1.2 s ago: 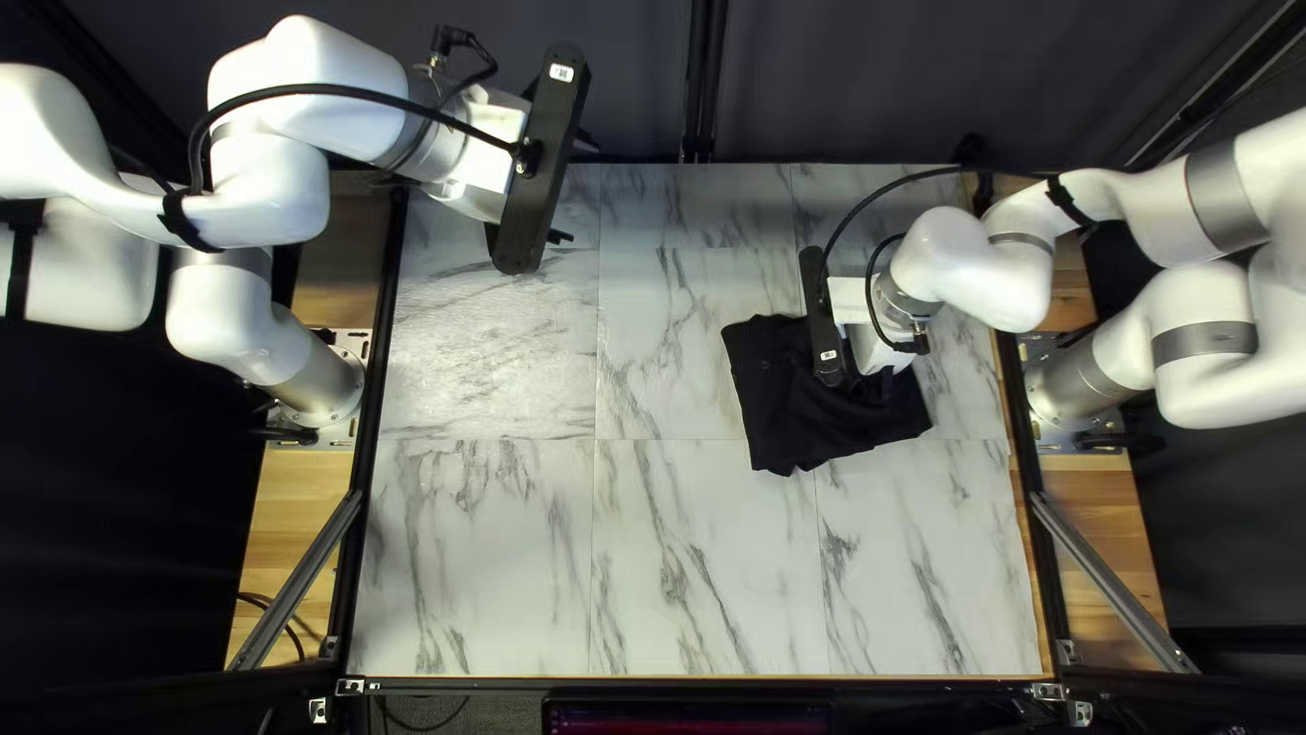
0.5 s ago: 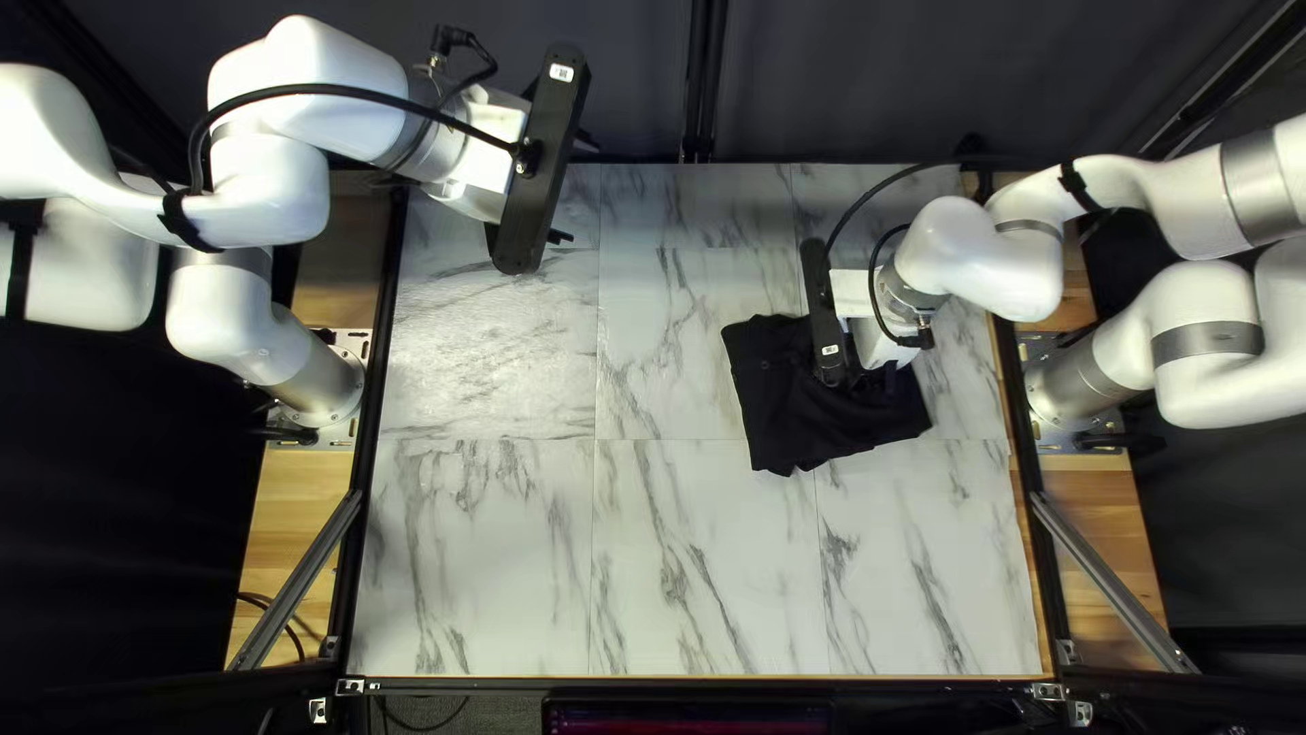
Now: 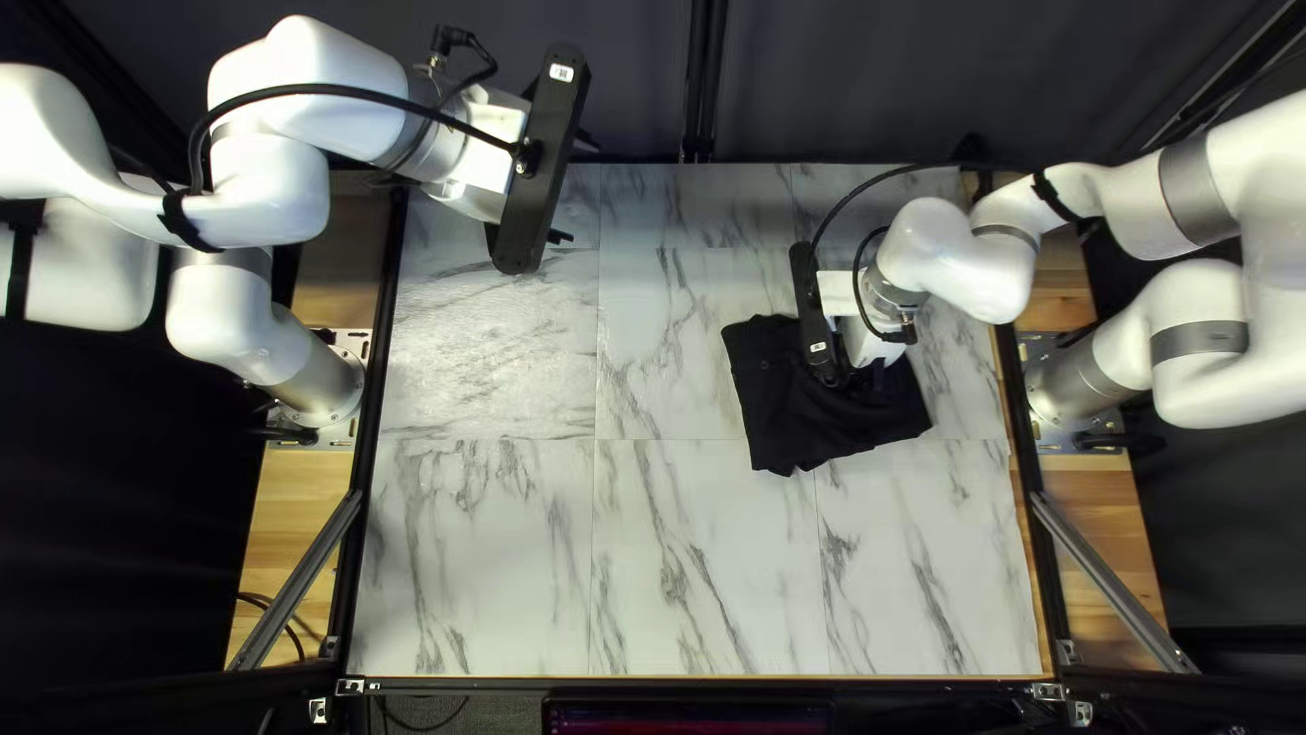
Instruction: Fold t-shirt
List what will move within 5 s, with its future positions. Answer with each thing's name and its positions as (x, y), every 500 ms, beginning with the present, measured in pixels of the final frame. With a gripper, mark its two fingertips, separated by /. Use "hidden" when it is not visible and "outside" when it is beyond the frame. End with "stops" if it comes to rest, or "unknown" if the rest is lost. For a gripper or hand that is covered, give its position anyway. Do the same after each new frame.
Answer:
black t-shirt: (824, 388) (824, 388) (824, 388) (824, 388) (824, 388) (824, 388) (824, 388) (824, 388) (826, 384) (838, 378) (861, 363)
right gripper: (843, 396)/(829, 337) (852, 390)/(844, 331) (867, 388)/(879, 329) (857, 388)/(834, 342) (835, 384)/(843, 331) (835, 380)/(839, 339) (840, 378)/(841, 363) (847, 372)/(845, 363) (860, 357)/(858, 349) (884, 342)/(882, 334) (903, 331)/(899, 323)

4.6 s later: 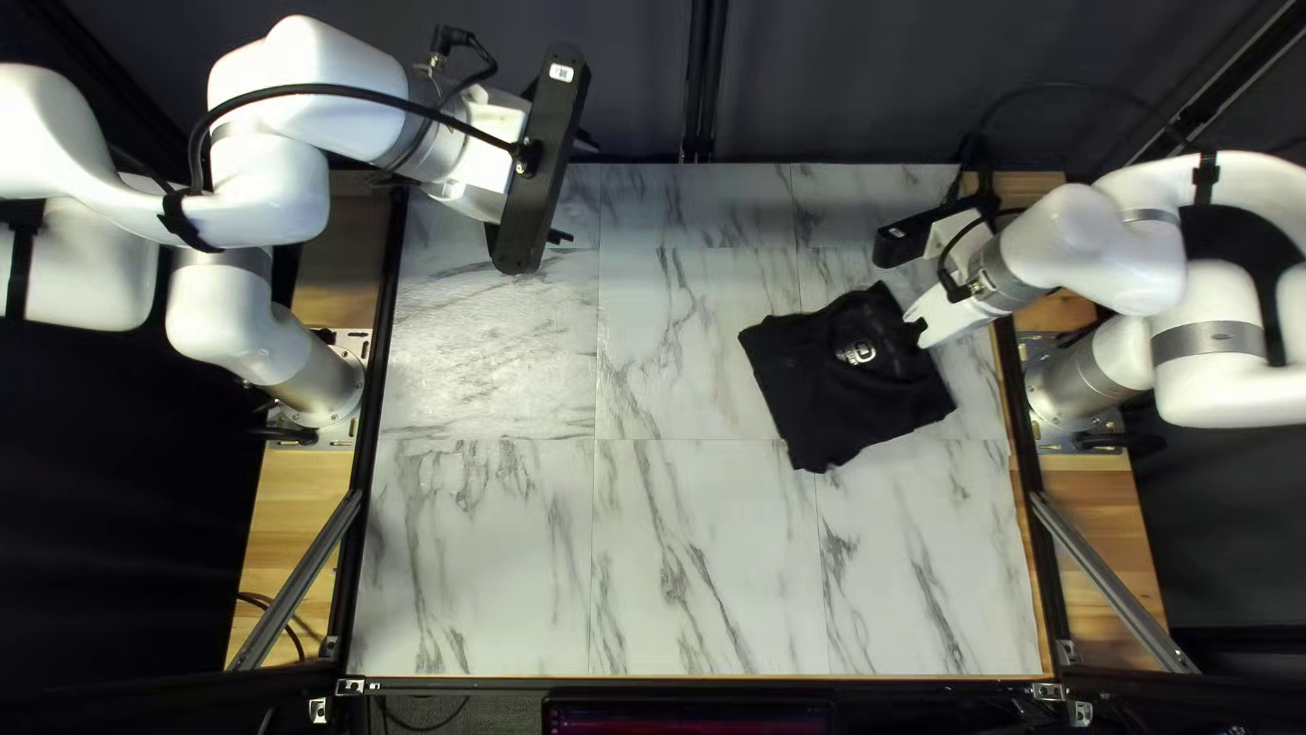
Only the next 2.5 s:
right gripper: (892, 339)/(890, 331) (905, 329)/(901, 321) (912, 323)/(900, 300) (925, 331)/(913, 310) (938, 339)/(925, 321) (945, 343)/(933, 327)

